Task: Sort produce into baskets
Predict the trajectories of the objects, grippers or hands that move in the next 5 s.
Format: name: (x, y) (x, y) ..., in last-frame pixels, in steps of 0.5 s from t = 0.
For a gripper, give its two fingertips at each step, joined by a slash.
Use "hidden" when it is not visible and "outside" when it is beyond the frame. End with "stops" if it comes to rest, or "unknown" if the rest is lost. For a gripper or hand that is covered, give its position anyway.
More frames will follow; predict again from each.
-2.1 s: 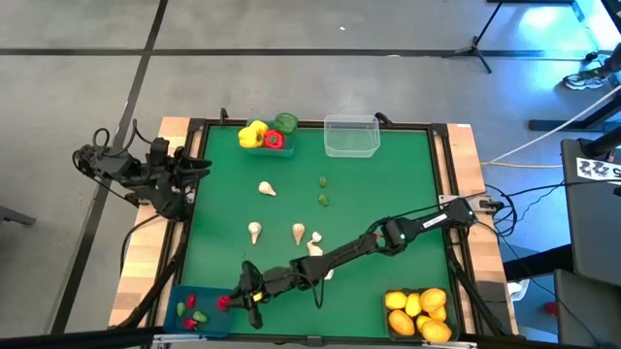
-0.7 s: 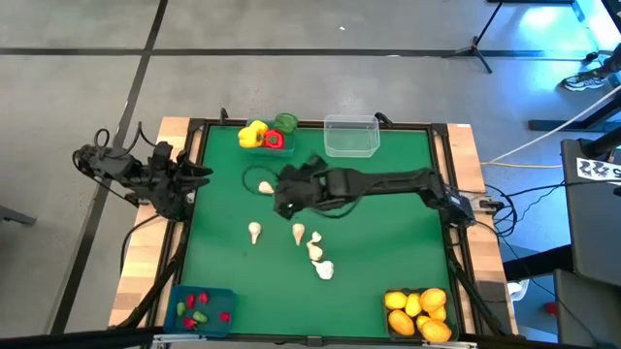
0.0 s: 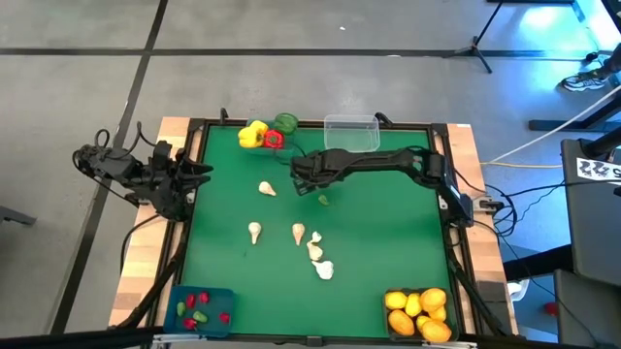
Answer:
green strawberry: hidden hidden hidden hidden (242, 230) (230, 259) (219, 289) (218, 296) (220, 294) (222, 299) (226, 300)
robot's right gripper: (311, 180)/(324, 176) (315, 183)/(327, 178) (315, 188)/(326, 184) (311, 190)/(314, 189) (267, 206)/(270, 204) (225, 270)/(225, 265) (218, 286)/(217, 282) (220, 305)/(219, 300) (219, 296)/(218, 292) (222, 303)/(222, 299) (224, 300)/(223, 295)

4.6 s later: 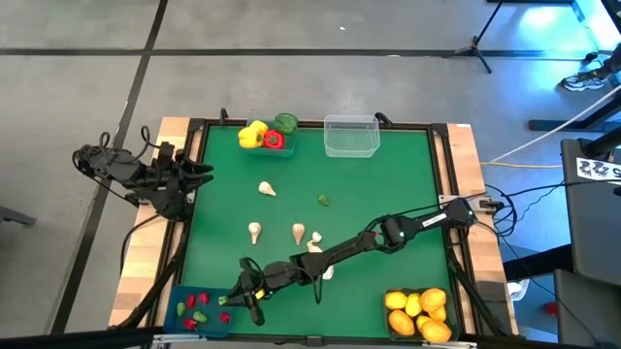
green strawberry: (323, 201) (323, 201) hidden hidden hidden hidden hidden hidden (280, 190) (261, 219) (228, 267)
robot's right gripper: (223, 303)/(222, 299) (224, 301)/(223, 294) (217, 292)/(217, 277) (253, 217)/(262, 205) (310, 199)/(320, 189) (318, 207)/(325, 197) (317, 205)/(324, 195) (324, 207)/(329, 201) (314, 201)/(315, 200) (249, 220)/(250, 217) (218, 280)/(217, 277)

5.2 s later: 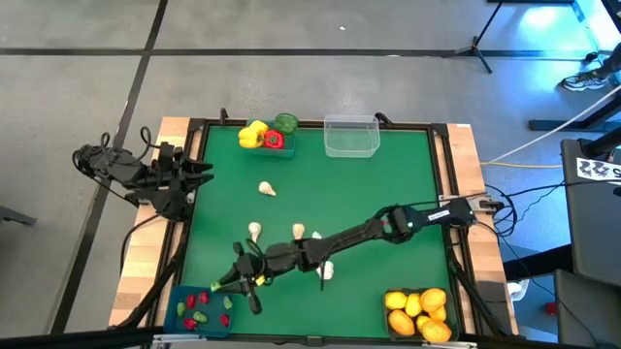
green strawberry: (215, 286) (222, 296) (225, 298) (222, 298) stops
robot's right gripper: (214, 290)/(214, 287) (221, 303)/(221, 300) (225, 301)/(224, 297) (223, 304)/(222, 288) (208, 263)/(210, 244) (272, 216)/(275, 198) (328, 242)/(334, 227) (318, 272)/(324, 251) (323, 281)/(330, 260) (322, 274)/(330, 256) (323, 276)/(328, 263)

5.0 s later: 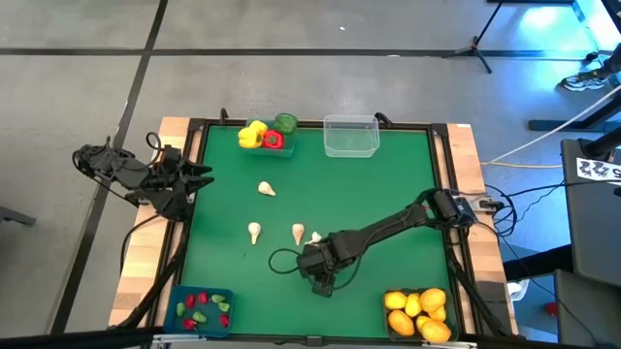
large white garlic bulb: hidden hidden (338, 108) (343, 115) (351, 128) (359, 141) (361, 145) stops
robot's right gripper: (323, 276)/(328, 263) (325, 251)/(328, 235) (325, 157)/(331, 144) (351, 106)/(364, 99) (354, 135)/(366, 129) (357, 140)/(370, 136) (354, 141)/(369, 134) (338, 121)/(352, 112) (309, 205)/(311, 183) (314, 241)/(315, 222) (310, 246)/(311, 227)

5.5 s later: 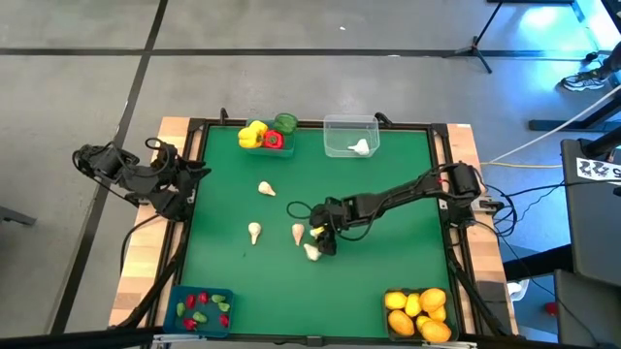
small garlic bulb: (316, 236) (316, 232) (313, 210) (310, 194) hidden hidden (355, 131) stops
cream garlic bulb: (266, 188) (266, 188) (266, 188) (266, 188) (266, 188) (266, 188) (266, 188) (266, 188) (266, 188) (263, 182) (257, 173)
robot's right gripper: (315, 241)/(319, 223) (312, 235)/(315, 221) (312, 228)/(313, 223) (316, 161)/(319, 156) (347, 127)/(352, 125) (344, 131)/(357, 125) (287, 163)/(295, 150) (252, 184)/(259, 168) (260, 192)/(267, 178) (263, 191)/(268, 183) (254, 191)/(256, 185)

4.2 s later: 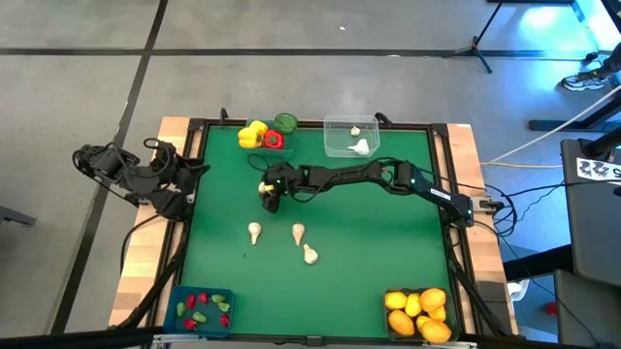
cream garlic bulb: (266, 188) (261, 178) (255, 169) (310, 130) hidden hidden (359, 134) hidden (360, 137) stops
robot's right gripper: (261, 196)/(268, 183) (264, 191)/(266, 187) (252, 175)/(254, 169) (306, 137)/(309, 131) (346, 139)/(350, 134) (353, 132)/(358, 127) (354, 127)/(364, 119) (325, 154)/(333, 145) (296, 215)/(297, 198) (292, 242)/(290, 225) (294, 243)/(290, 227)

